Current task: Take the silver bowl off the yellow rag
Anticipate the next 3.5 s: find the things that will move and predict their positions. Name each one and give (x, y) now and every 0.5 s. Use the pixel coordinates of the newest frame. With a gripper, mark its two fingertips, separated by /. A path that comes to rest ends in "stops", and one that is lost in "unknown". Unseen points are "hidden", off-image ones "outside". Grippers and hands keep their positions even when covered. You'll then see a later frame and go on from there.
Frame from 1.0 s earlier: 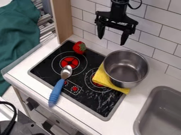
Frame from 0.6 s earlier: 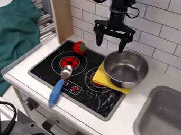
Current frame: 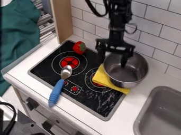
silver bowl: (126, 69) (126, 69) (130, 67) (119, 72) (109, 78) (104, 83) (102, 87) (100, 91)
black robot gripper: (102, 61)/(123, 67) (103, 65)/(114, 69) (106, 66)/(111, 67) (95, 70)/(100, 72) (83, 75)/(88, 77) (78, 79)/(83, 81) (77, 82)/(82, 85) (77, 85)/(82, 88)

